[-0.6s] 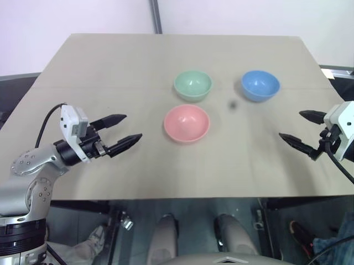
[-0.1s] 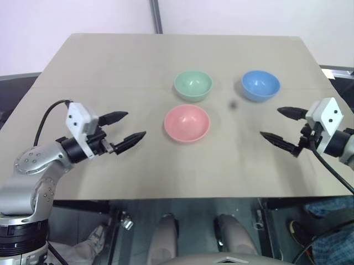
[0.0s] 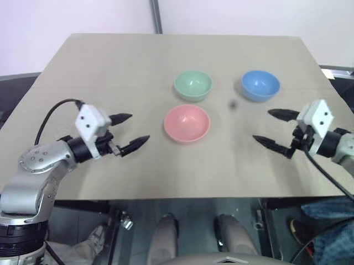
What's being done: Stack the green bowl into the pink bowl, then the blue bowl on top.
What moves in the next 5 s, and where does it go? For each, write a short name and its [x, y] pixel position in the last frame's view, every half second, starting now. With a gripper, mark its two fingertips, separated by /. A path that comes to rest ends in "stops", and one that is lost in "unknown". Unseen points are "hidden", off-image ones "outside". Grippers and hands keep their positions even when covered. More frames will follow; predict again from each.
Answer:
pink bowl: [187, 124] [188, 124] [187, 124] [181, 124] [185, 122] [190, 119] [177, 128] [170, 131] [168, 132] stops
green bowl: [193, 86] [194, 86] [193, 85] [187, 85] [189, 85] [188, 85] [188, 85] [187, 85] [184, 85] [182, 85] [179, 93]
blue bowl: [261, 86] [262, 86] [261, 85] [254, 84] [256, 84] [255, 84] [255, 84] [254, 84] [251, 83] stops
left gripper: [132, 115]/[150, 136] [141, 119]/[155, 144] [149, 122]/[159, 149] [143, 120]/[153, 149] [122, 137]/[128, 170] [124, 136]/[132, 168] [126, 134]/[135, 166] [125, 126]/[138, 153] [119, 122]/[136, 147] [112, 126]/[131, 150] [108, 127]/[127, 152]
right gripper: [268, 111]/[253, 136] [245, 108]/[234, 133] [222, 110]/[215, 136] [202, 126]/[199, 154] [193, 127]/[193, 150] [189, 138]/[190, 143] [183, 140]/[185, 154] [193, 98]/[191, 118] [193, 77]/[189, 99] [185, 85]/[183, 104] [181, 98]/[180, 113]

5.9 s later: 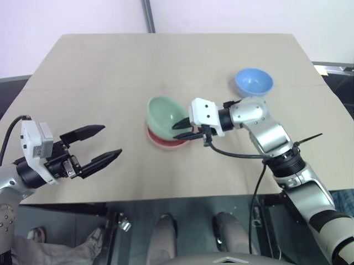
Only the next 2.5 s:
green bowl: [169, 119] [169, 127] [167, 127] [168, 127] stops
blue bowl: [253, 83] [255, 83] [240, 85] [204, 89] [176, 110] [168, 122]
left gripper: [105, 126]/[122, 150] [112, 124]/[128, 148] [117, 124]/[133, 147] [117, 126]/[132, 149] stops
right gripper: [172, 128]/[173, 137] [208, 100]/[205, 119] [236, 97]/[229, 110] [208, 107]/[200, 117] [186, 122]/[180, 135] [178, 126]/[179, 142]

